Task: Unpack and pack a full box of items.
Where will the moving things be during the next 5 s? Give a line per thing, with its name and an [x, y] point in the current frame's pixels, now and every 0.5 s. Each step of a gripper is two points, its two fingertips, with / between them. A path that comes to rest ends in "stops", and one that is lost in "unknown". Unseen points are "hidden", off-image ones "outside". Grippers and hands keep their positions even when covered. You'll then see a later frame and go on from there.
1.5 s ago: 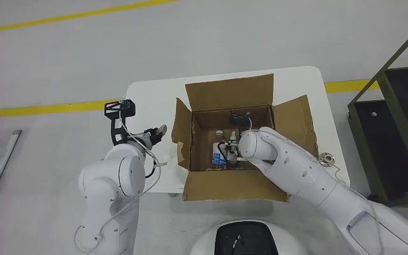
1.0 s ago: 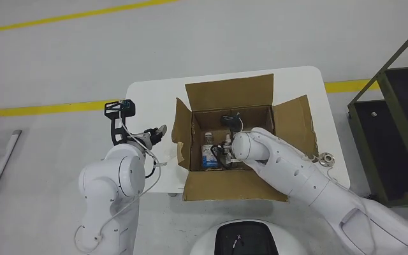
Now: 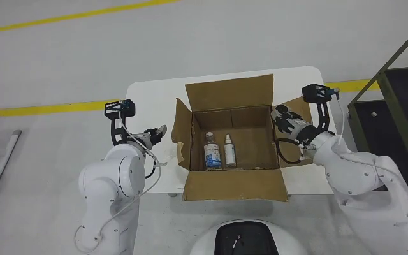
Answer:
robot's right gripper: [270, 111]/[274, 111] [278, 111]/[278, 111] [366, 102]/[366, 102] [372, 128]/[373, 128] [358, 149]/[358, 149] [341, 154]/[341, 154] [331, 157]/[351, 151] [317, 161]/[355, 149] [321, 160]/[340, 154] [320, 161]/[336, 156] [321, 160]/[334, 156]

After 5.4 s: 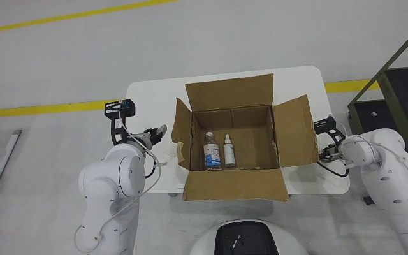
round metal flange: [325, 156] [339, 123] [342, 117] [308, 119] [270, 132] [257, 135] [249, 135] [242, 139] [240, 143] stops
robot's right gripper: [324, 155]/[329, 153] [340, 121]/[343, 121] [343, 116]/[345, 115] [308, 119]/[310, 116] [261, 135]/[264, 132] [259, 136]/[263, 133] [245, 134]/[250, 132] [239, 139]/[243, 138] [237, 142]/[241, 140] [232, 144]/[244, 140] [229, 134]/[242, 130]

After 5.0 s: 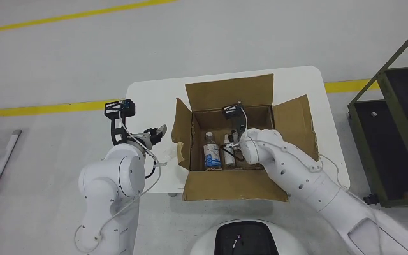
robot's left gripper: [125, 134]/[168, 127] [125, 134]/[168, 127] [125, 134]/[168, 127] [125, 134]/[168, 127] [125, 134]/[168, 127] [125, 134]/[168, 127] [154, 131]/[170, 135] [193, 136]/[193, 136] [213, 142]/[213, 142] [200, 131]/[222, 152] [195, 129]/[225, 157]
robot's right gripper: [229, 134]/[242, 130] [274, 96]/[275, 96] [345, 112]/[346, 112] [298, 122]/[298, 122] [273, 121]/[273, 120] [250, 139]/[250, 139] [256, 135]/[256, 135] [272, 120]/[272, 120] [284, 117]/[284, 117] [282, 119]/[282, 119] [298, 91]/[298, 91]

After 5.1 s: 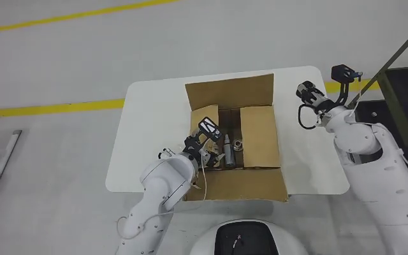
brown cardboard box: [234, 140] [234, 140] [234, 143] [231, 151] [231, 156] [231, 157] [231, 157] [231, 157] [231, 157] [231, 157] [231, 152]
robot's left gripper: [195, 129]/[225, 157] [195, 129]/[225, 157] [195, 129]/[225, 157] [195, 129]/[225, 157] [195, 131]/[225, 159] [181, 132]/[214, 161] [171, 131]/[206, 158] [147, 142]/[182, 170] [145, 174]/[174, 200] [172, 187]/[181, 199] [196, 181]/[196, 181]
robot's right gripper: [299, 85]/[299, 86] [275, 79]/[275, 79] [265, 88]/[265, 88] [267, 95]/[267, 95] [260, 104]/[261, 104] [255, 118]/[255, 118] [254, 122]/[254, 122] [255, 124]/[256, 124] [254, 124]/[254, 124] [255, 124]/[255, 124] [257, 122]/[257, 121]

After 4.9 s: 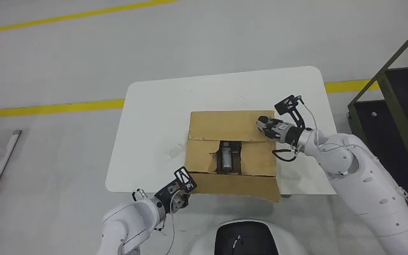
brown cardboard box: [231, 154] [231, 147] [231, 147] [231, 147] [233, 146] [241, 143] stops
robot's left gripper: [192, 185]/[192, 186] [196, 148]/[211, 169] [198, 140]/[211, 156] [165, 139]/[191, 159] [172, 162]/[172, 163] [197, 160]/[198, 160] [169, 154]/[191, 171] [172, 141]/[200, 163] [168, 133]/[199, 150] [168, 132]/[201, 147] [165, 130]/[198, 144]
robot's right gripper: [256, 122]/[256, 122] [264, 112]/[264, 112] [261, 116]/[261, 115] [251, 125]/[251, 125] [250, 124]/[250, 124] [255, 120]/[255, 120] stops

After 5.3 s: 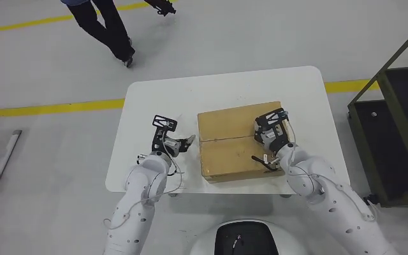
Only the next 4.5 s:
strip of clear tape: [184, 136] [193, 130] [210, 127] [231, 127] [242, 131] stops
robot's left gripper: [162, 127]/[196, 137] [167, 118]/[203, 132] [183, 103]/[220, 125] [210, 91]/[243, 120] [234, 92]/[264, 124] [228, 91]/[262, 123] [182, 124]/[204, 136] [168, 151]/[174, 153] [149, 148]/[189, 163] [149, 148]/[189, 163]
robot's right gripper: [254, 122]/[254, 121] [255, 121]/[255, 121] [260, 119]/[260, 119] [277, 117]/[277, 117] [302, 116]/[302, 116] [316, 107]/[316, 107] [299, 105]/[299, 105] [266, 116]/[266, 116] [210, 131]/[210, 131] [207, 129]/[207, 128]

